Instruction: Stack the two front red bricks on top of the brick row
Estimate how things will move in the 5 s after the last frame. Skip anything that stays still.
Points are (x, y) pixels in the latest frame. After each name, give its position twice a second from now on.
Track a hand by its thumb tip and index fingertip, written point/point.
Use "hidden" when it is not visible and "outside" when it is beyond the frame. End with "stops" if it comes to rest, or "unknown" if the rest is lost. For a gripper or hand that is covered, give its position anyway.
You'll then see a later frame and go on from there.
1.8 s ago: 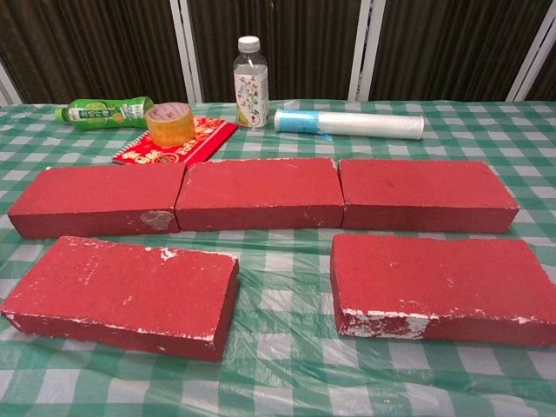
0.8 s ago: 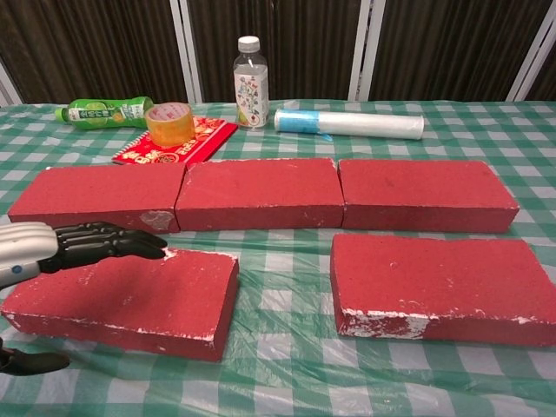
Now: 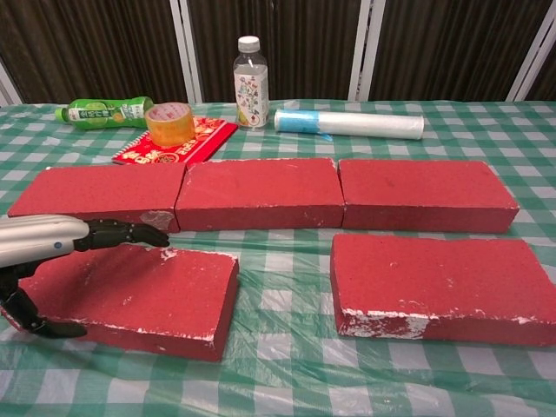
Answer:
red brick with chipped edges: (122, 295) (122, 295) (122, 294) (121, 281) (138, 190) (160, 154) (174, 157) (175, 165) (173, 168) (171, 170) (170, 172)
left robot hand: (85, 332)/(169, 244) (82, 332)/(164, 249) (80, 331)/(160, 248) (80, 319)/(158, 228) (107, 229)/(169, 138) (138, 183)/(181, 111) (154, 184)/(194, 115) (155, 191)/(196, 124) (153, 195)/(194, 128) (150, 196)/(193, 131) (148, 197)/(192, 133)

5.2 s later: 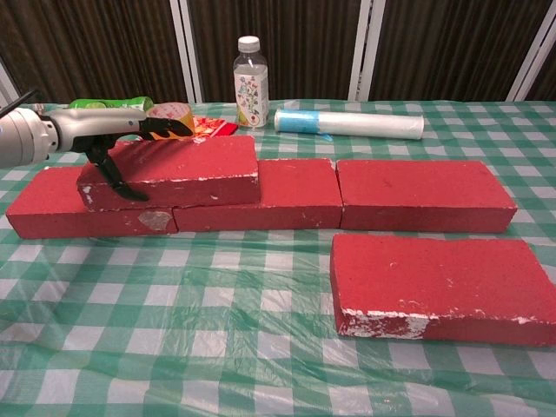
red brick with large white patch: (447, 288) (447, 288) (447, 288) (447, 288) (447, 288) (447, 284) (446, 214) (405, 123) (388, 136) (369, 161) (363, 159)
left robot hand: (147, 198)/(192, 134) (133, 195)/(180, 126) (58, 213)/(98, 132) (10, 245)/(29, 168) (0, 257)/(18, 181) (0, 260)/(21, 185) (0, 261)/(21, 187) (0, 256)/(18, 180) (0, 253)/(14, 176) stops
right robot hand: outside outside outside (483, 335)/(431, 229) (473, 340)/(420, 233) (466, 330)/(419, 232) (469, 258)/(420, 160) (425, 159)/(396, 76) (405, 162)/(376, 95) (387, 184)/(351, 123) (380, 182)/(346, 121)

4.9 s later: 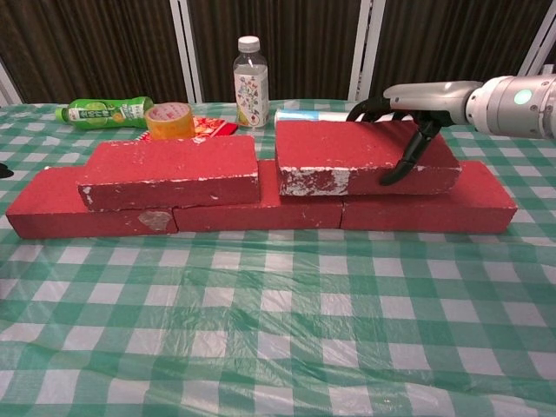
red brick with large white patch: (365, 158) (358, 161) (356, 162) (357, 164) (356, 165) stops
right robot hand: (381, 182)/(347, 121) (374, 185)/(340, 123) (371, 187)/(339, 124) (370, 189)/(338, 123) (369, 190)/(338, 124) (371, 192)/(340, 125) (369, 193)/(339, 126) (370, 192)/(338, 124) (416, 161)/(393, 89) (476, 166)/(457, 110) (473, 192)/(453, 149)

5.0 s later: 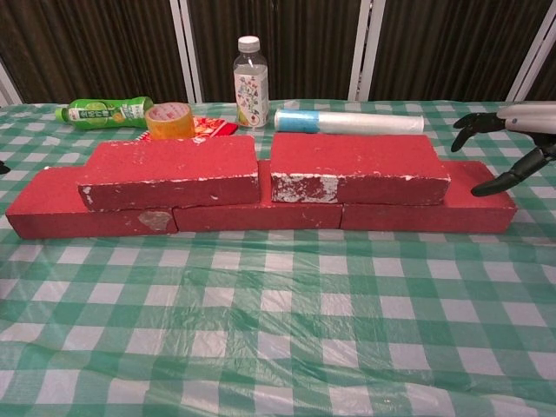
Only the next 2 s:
red brick with large white patch: (358, 169) (349, 169) (339, 172) stops
right robot hand: (473, 192)/(453, 149) (441, 201)/(427, 154) (428, 204)/(416, 155) (460, 197)/(440, 136) (536, 193)/(510, 89)

